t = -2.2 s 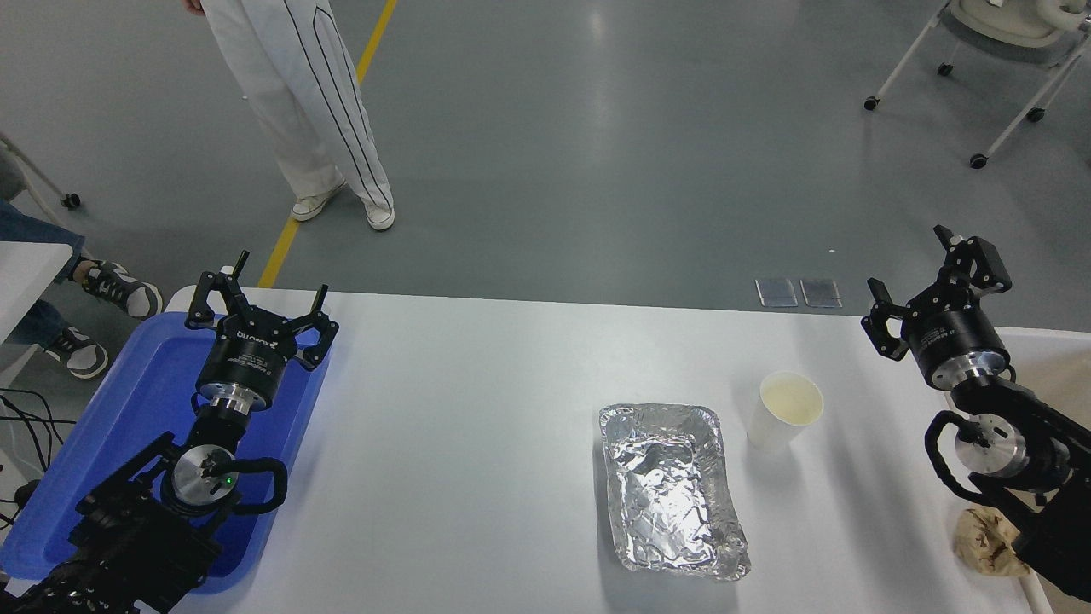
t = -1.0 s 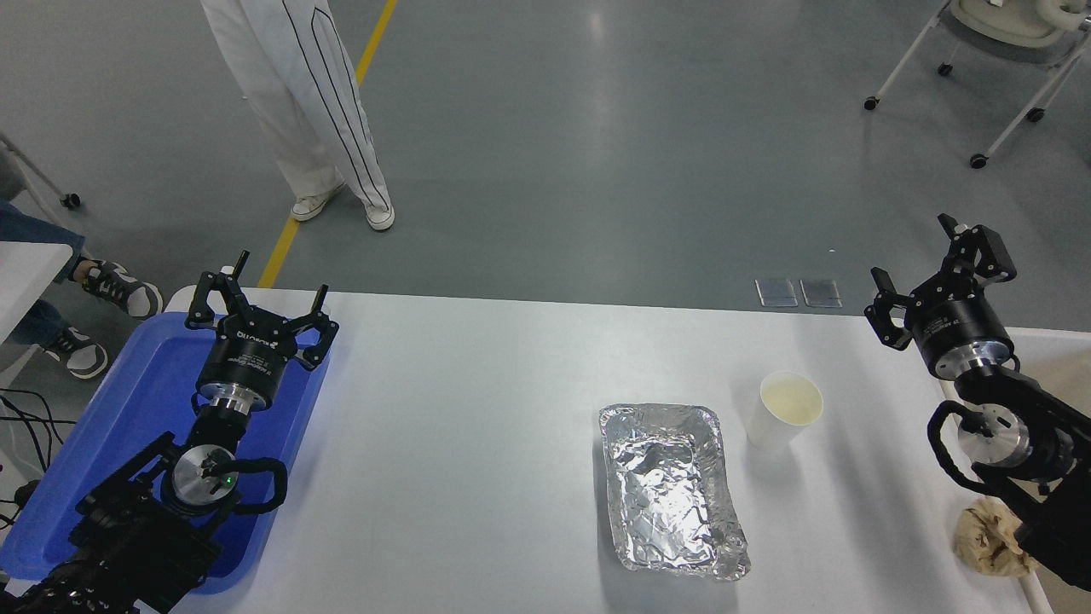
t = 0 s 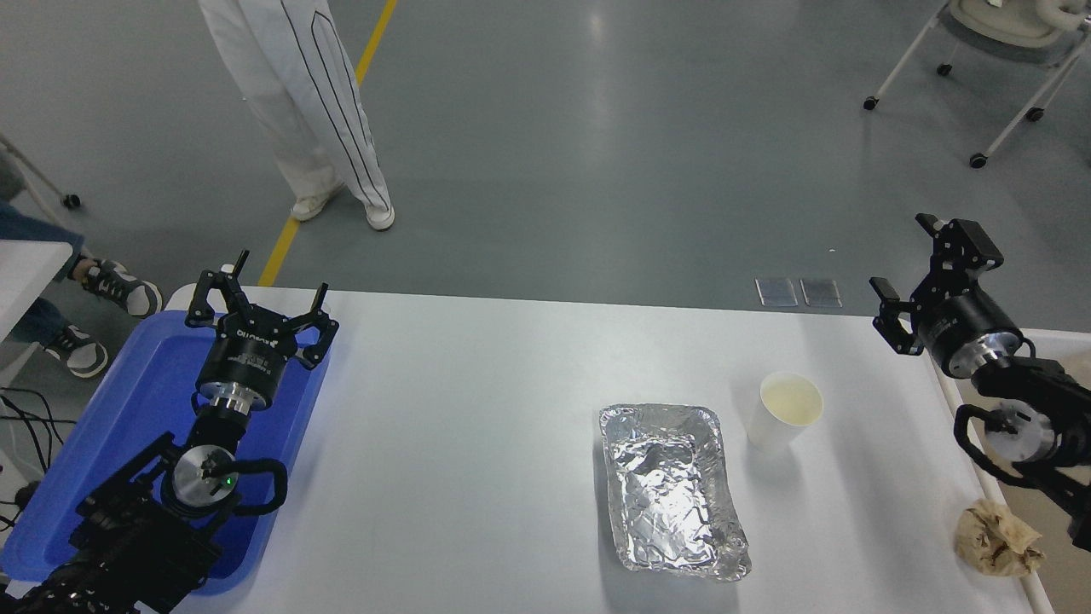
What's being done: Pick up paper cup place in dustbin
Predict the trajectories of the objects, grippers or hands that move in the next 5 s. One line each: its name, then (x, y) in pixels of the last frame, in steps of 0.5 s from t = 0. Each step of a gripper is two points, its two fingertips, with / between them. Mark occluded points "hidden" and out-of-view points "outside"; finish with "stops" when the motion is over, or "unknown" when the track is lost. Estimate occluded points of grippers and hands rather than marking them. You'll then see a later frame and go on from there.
robot's right gripper: (918, 219)/(877, 278) (929, 226)/(925, 288) (925, 228)/(959, 279) (913, 253)/(973, 293) (876, 314)/(960, 329) (860, 324)/(950, 315) (890, 319)/(990, 307) (840, 331)/(934, 326) (813, 353)/(899, 351) (789, 352)/(865, 350) (781, 381)/(850, 381)

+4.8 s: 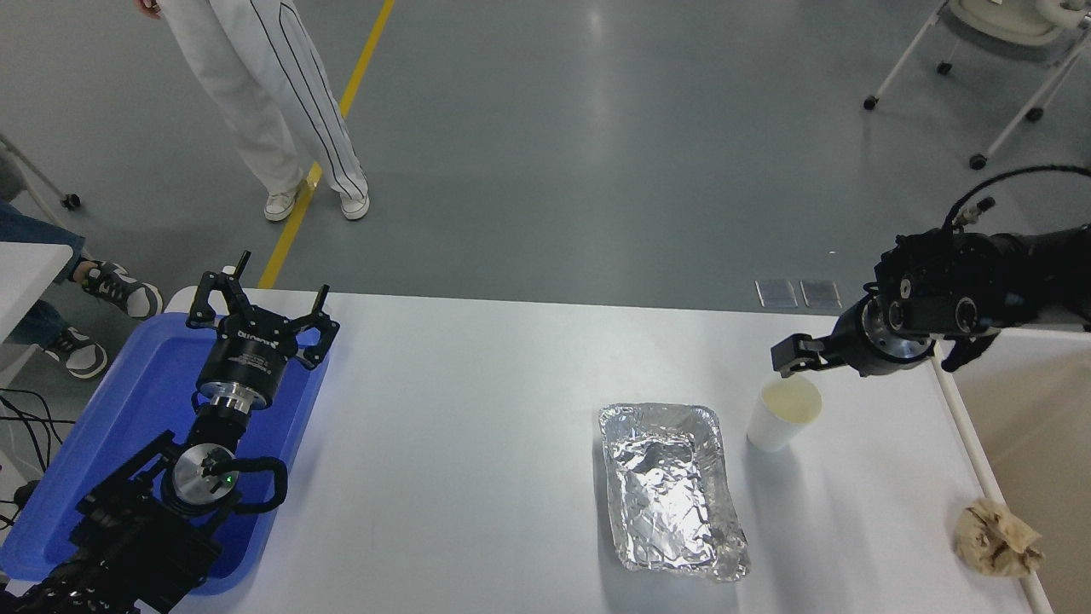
white paper cup: (784, 411) (784, 411) (782, 413) (776, 416) (779, 423) (828, 413) (849, 309) (868, 234) (894, 215) (973, 244) (1048, 275)
robot's right gripper: (787, 368)/(858, 367) (781, 389)/(848, 390) (795, 401)/(821, 402) (801, 420)/(801, 420) (811, 425)/(811, 425) (861, 410)/(861, 410) (884, 299)/(884, 299) (912, 222)/(912, 222) (931, 204)/(931, 204) (1019, 236)/(1019, 236) outside

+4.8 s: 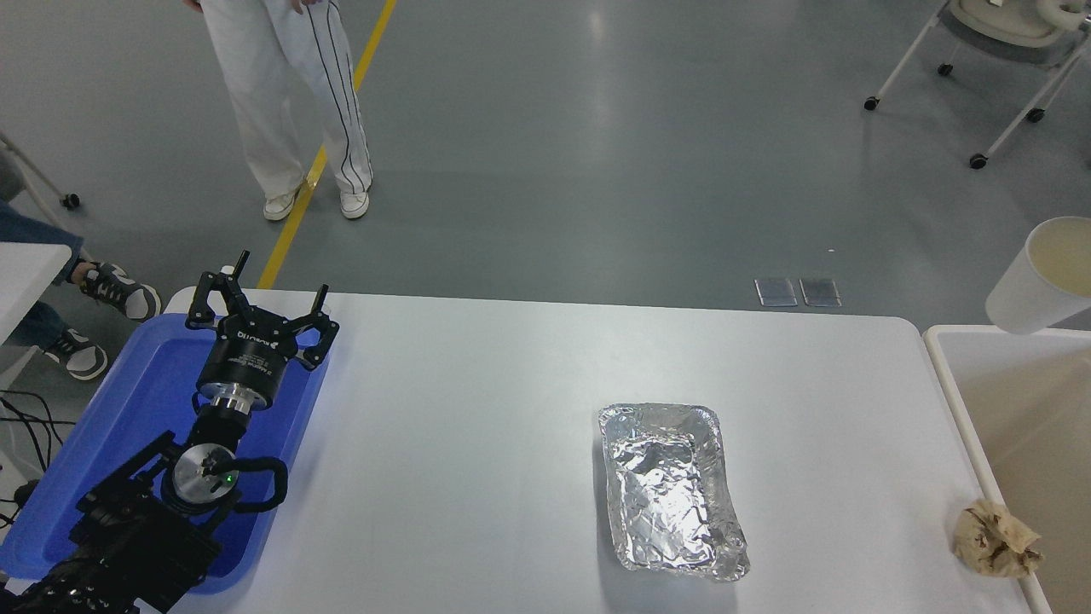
white paper cup: (1048, 275) hidden hidden hidden hidden hidden (1081, 457) hidden hidden hidden hidden

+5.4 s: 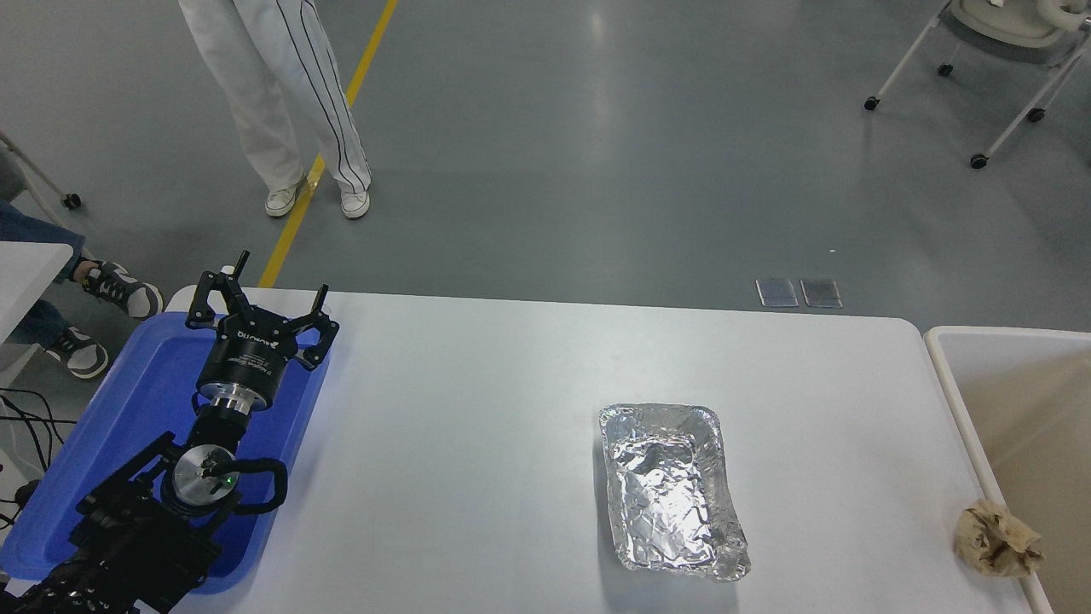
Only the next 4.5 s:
robot's right gripper: outside outside outside outside outside outside outside (983, 204)/outside (897, 221)/(1000, 218) (890, 250)/(993, 245)

